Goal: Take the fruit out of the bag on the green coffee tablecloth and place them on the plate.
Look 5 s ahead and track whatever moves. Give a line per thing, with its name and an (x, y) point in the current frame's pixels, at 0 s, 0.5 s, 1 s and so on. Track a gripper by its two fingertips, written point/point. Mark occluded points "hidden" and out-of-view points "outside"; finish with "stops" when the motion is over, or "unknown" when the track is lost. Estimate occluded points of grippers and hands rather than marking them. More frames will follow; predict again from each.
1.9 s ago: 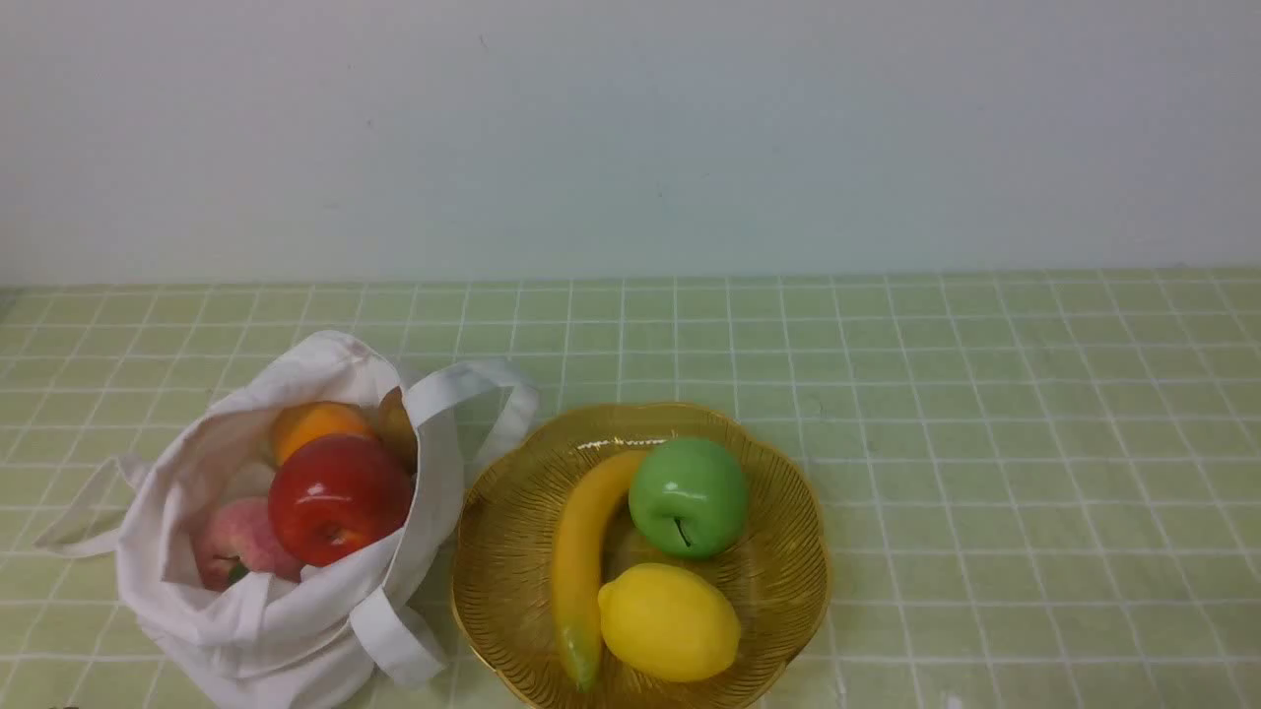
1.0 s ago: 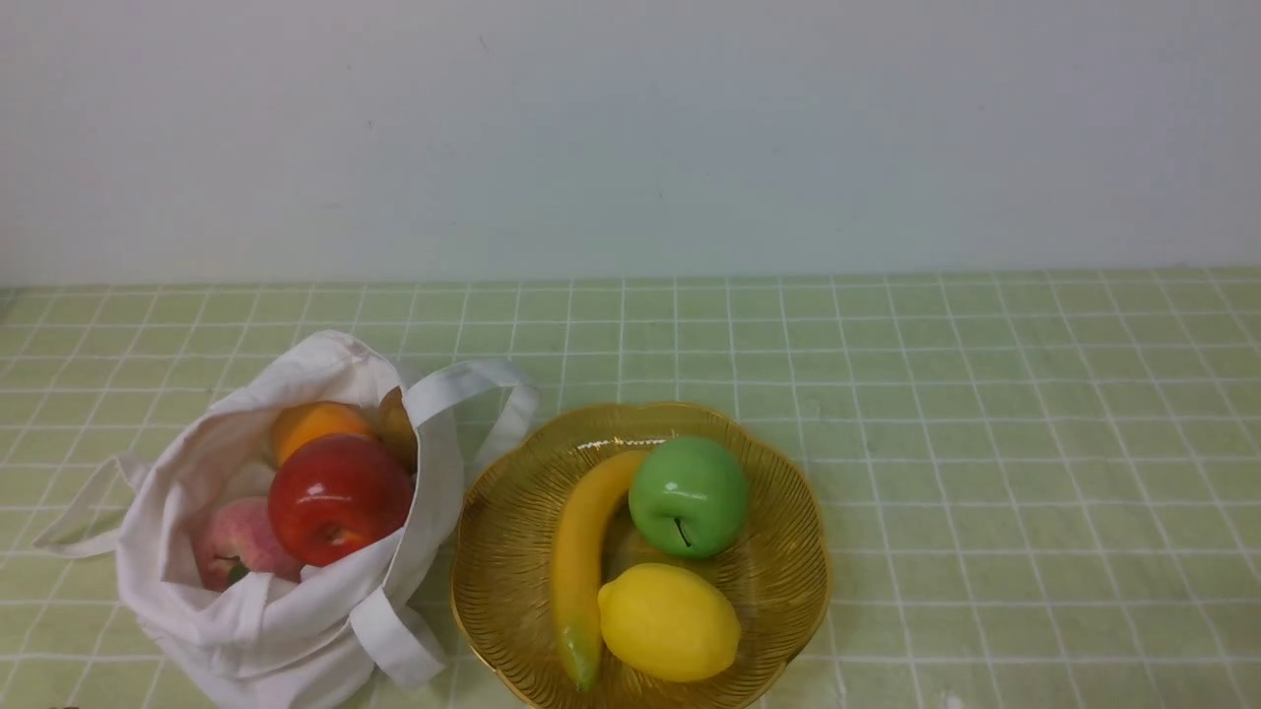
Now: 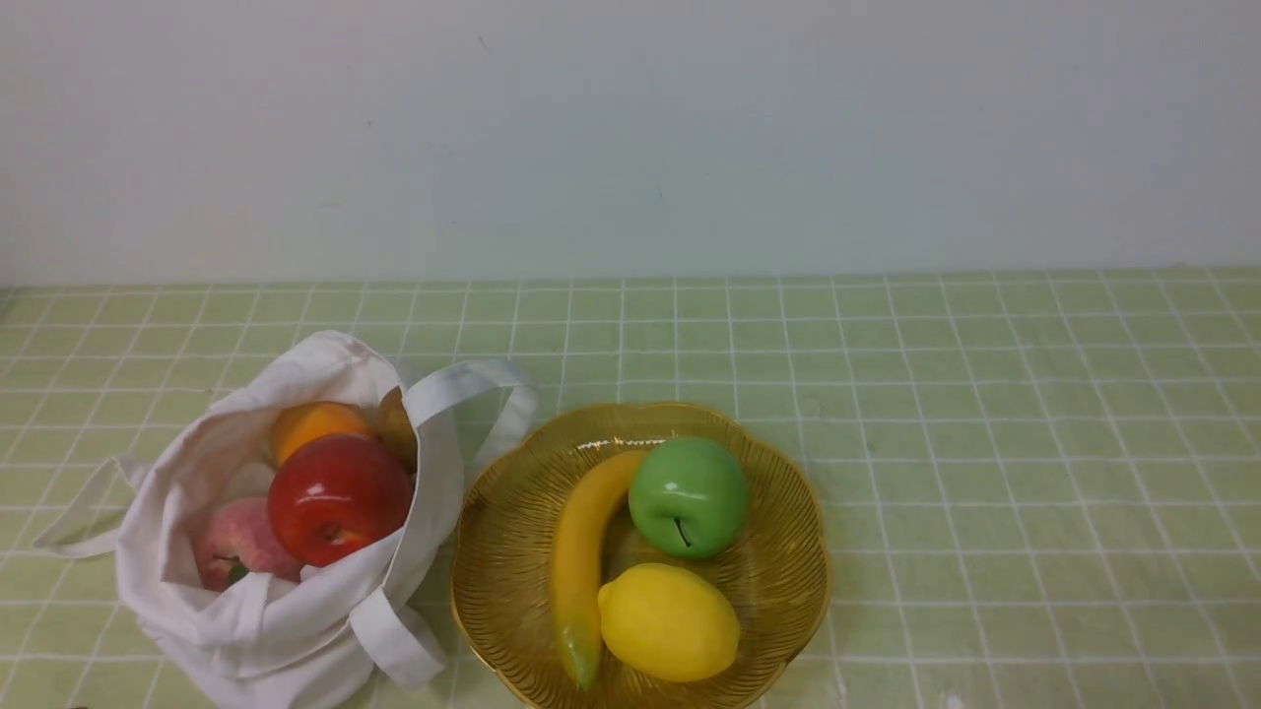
red apple: (339, 500) (339, 500) (339, 500) (339, 500) (339, 500) (343, 509) (349, 524) (337, 488) (290, 356) (414, 428) (538, 499)
yellow banana: (579, 555) (579, 555) (579, 555) (579, 555) (579, 555) (579, 555) (579, 555) (579, 555) (579, 555) (563, 546) (547, 536)
robot's left gripper: outside (179, 707)/(179, 707) (153, 585)/(153, 585) (201, 495)/(220, 493) (267, 448)/(359, 446) (280, 456)/(374, 471) (304, 486)/(392, 498) (295, 440)/(375, 452) (238, 299)/(329, 310) (526, 436)/(596, 462) (598, 438)/(655, 463)

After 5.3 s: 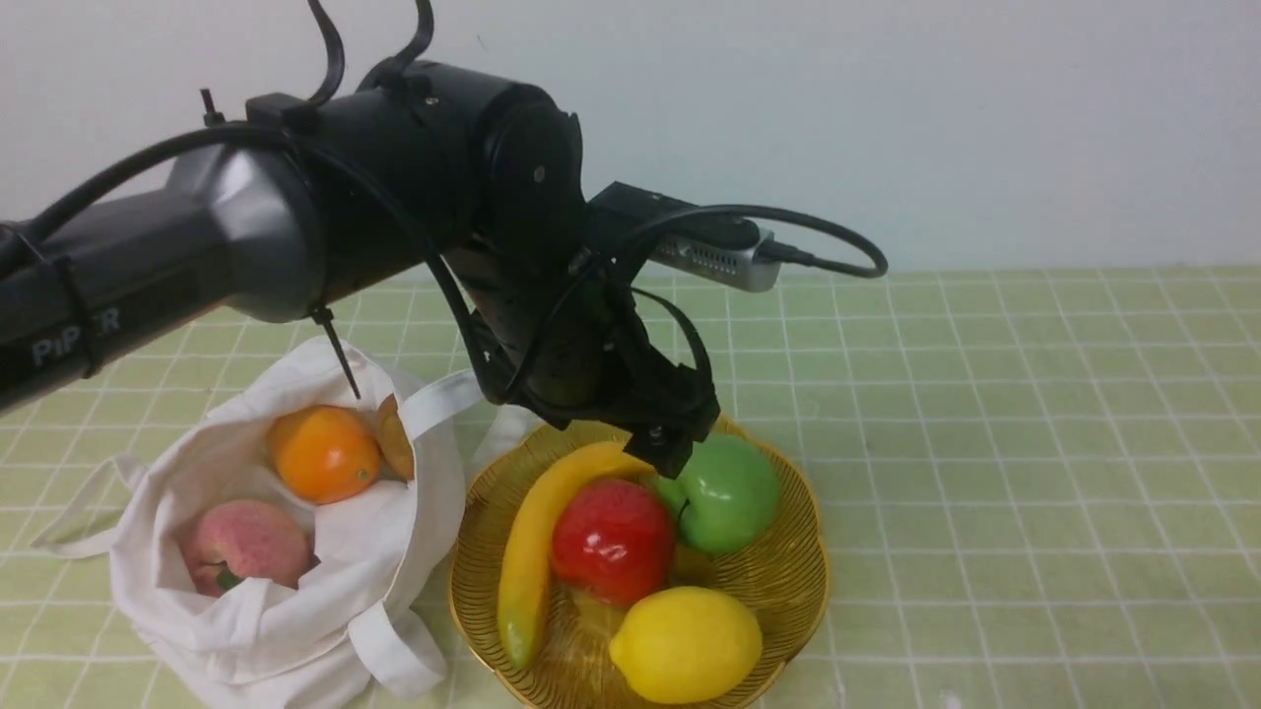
robot's left gripper: (582, 422)/(679, 464) (528, 176)/(550, 186) (206, 296)/(206, 296) (111, 574)/(111, 574) (185, 693)/(185, 693) outside outside outside stops

